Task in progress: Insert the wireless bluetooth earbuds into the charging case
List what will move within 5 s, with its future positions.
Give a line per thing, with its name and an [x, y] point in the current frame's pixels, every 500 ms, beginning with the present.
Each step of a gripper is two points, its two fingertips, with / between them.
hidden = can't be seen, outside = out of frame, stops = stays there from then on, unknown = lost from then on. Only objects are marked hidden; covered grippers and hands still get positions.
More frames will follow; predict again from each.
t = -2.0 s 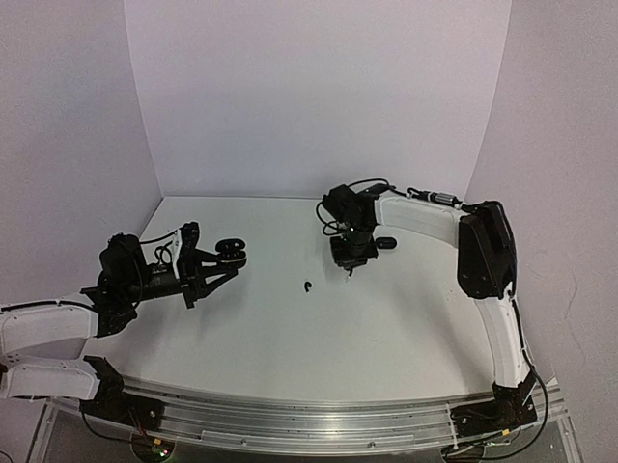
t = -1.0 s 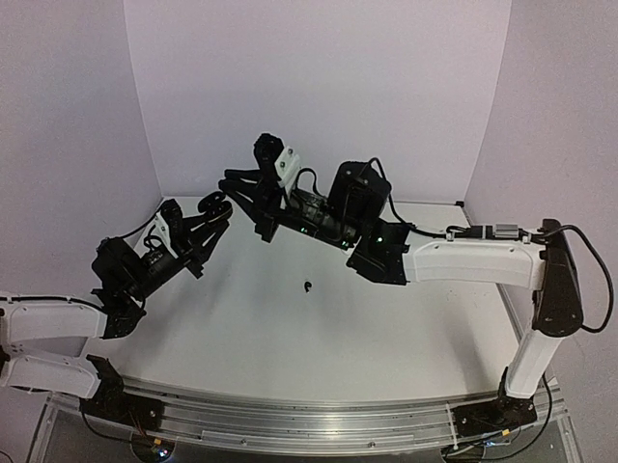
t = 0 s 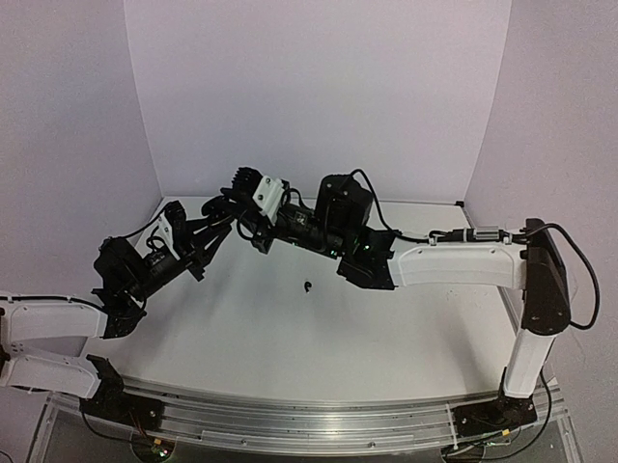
black charging case: [218, 211] [219, 212] [219, 212] [218, 211] [217, 209] [216, 205] [217, 203] [214, 198] stops
black earbud: [222, 204] [224, 206] [224, 210] [224, 209] [223, 207] [222, 202] [223, 199] [221, 194] [218, 190] [217, 187] [217, 185]
robot's left gripper: [221, 218]/[228, 226] [222, 220]/[229, 227] [223, 221]/[229, 228] [223, 221]/[229, 229] [222, 216]/[227, 223] [220, 216]/[226, 224] [219, 212]/[225, 220] [216, 208]/[223, 216] [213, 203]/[219, 211] stops
robot's right gripper: [219, 201]/[222, 197] [222, 202]/[225, 198] [224, 205]/[227, 200] [224, 205]/[226, 201] [222, 201]/[225, 196] [223, 201]/[226, 197] [224, 196]/[227, 192] [223, 190]/[226, 187] [220, 185]/[223, 182] [217, 179]/[220, 176] [214, 178]/[217, 175]

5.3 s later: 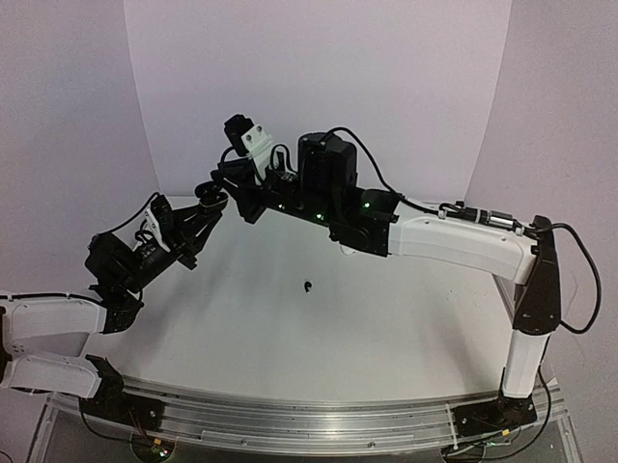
black earbud: [216, 184] [224, 174] [220, 184] [220, 185] [220, 187] [219, 189] [218, 191] [220, 194] stops
robot's right gripper: [216, 173]/[219, 170] [222, 164]/[225, 161] [219, 175]/[222, 172] [219, 175]/[222, 172] [218, 179]/[221, 176] [217, 181]/[220, 178] [214, 184]/[217, 180] [215, 190]/[218, 186] [214, 191]/[219, 185] [213, 193]/[219, 185] [209, 200]/[216, 188]

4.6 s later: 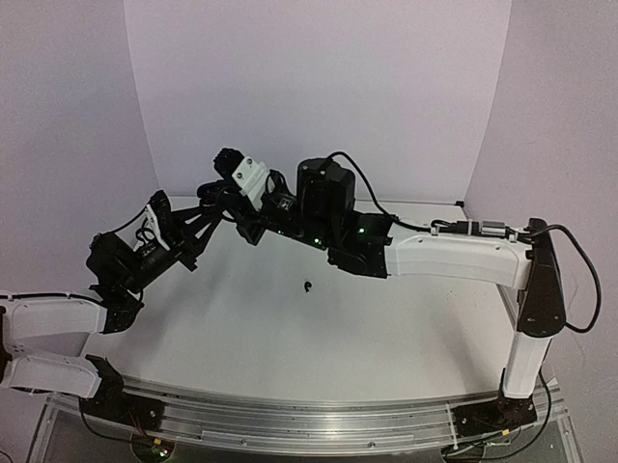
robot's right gripper: [212, 196]/[218, 188] [209, 199]/[216, 188] [204, 198]/[217, 180] [195, 196]/[215, 169] [225, 155]/[227, 154] [222, 191]/[222, 191] [218, 196]/[218, 196] [223, 196]/[223, 196] [222, 195]/[229, 188] [212, 182]/[226, 167] [205, 196]/[226, 173]

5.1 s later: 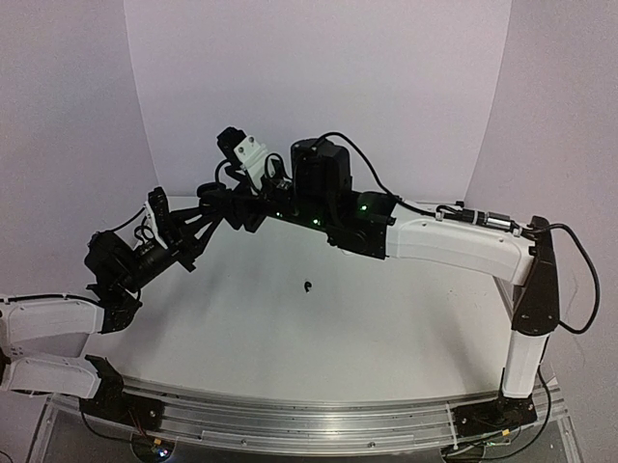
robot's right gripper: [205, 196]/[226, 173] [205, 192]/[228, 169] [207, 189]/[230, 166] [208, 183]/[231, 161] [208, 180]/[231, 160] [205, 163]/[229, 144] [301, 158]/[327, 164] [297, 256]/[320, 256] [302, 277]/[320, 276] [302, 284]/[315, 282] [304, 286]/[312, 284]

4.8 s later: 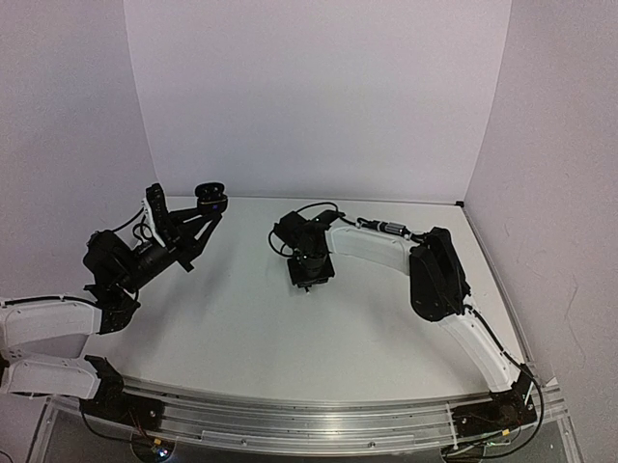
black charging case: [211, 199] [212, 200] [212, 200] [212, 199] [208, 190] [201, 181] stops
black earbud: [307, 287] [308, 287] [310, 288] [290, 247] [230, 133] [199, 162] hidden hidden hidden hidden hidden
robot's left gripper: [213, 208]/[218, 214] [214, 209]/[218, 215] [214, 209]/[219, 215] [213, 208]/[218, 214] [210, 197]/[215, 203] [203, 187]/[210, 193] stops
robot's right gripper: [303, 285]/[313, 283] [304, 287]/[314, 285] [307, 287]/[311, 286] [285, 219]/[289, 218] [224, 125]/[228, 124] [194, 162]/[198, 160] [193, 164]/[197, 163] [190, 171]/[194, 169] [190, 171]/[195, 170] stops

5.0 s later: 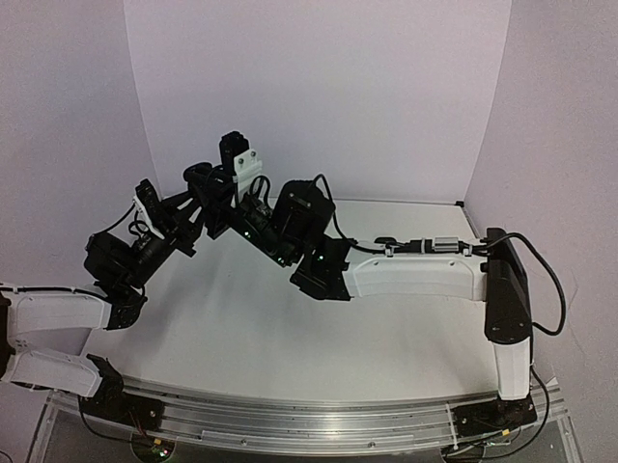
black charging case: [200, 179] [199, 179] [199, 179] [198, 178] [198, 179] [198, 179] [200, 181] [224, 221] [230, 244] [227, 225] [221, 197]
black earbud: hidden hidden hidden hidden hidden hidden hidden [229, 220] [234, 243] hidden hidden
black earbud: hidden hidden hidden hidden hidden hidden hidden [220, 223] [226, 243] hidden hidden
robot's left gripper: [203, 187]/[209, 193] [203, 187]/[209, 194] [202, 187]/[209, 193] [202, 187]/[208, 193] [202, 188]/[208, 194] [202, 188]/[208, 194] [202, 191]/[208, 197] [220, 227]/[225, 237] [222, 239]/[225, 248] [222, 230]/[226, 240] [225, 202]/[225, 204]
robot's right gripper: [190, 176]/[195, 173] [189, 177]/[197, 171] [187, 178]/[199, 171] [185, 178]/[199, 169] [182, 182]/[201, 169] [178, 186]/[203, 168] [178, 175]/[208, 153] [218, 131]/[251, 121] [218, 207]/[245, 194] [232, 211]/[261, 196] [241, 172]/[262, 156]

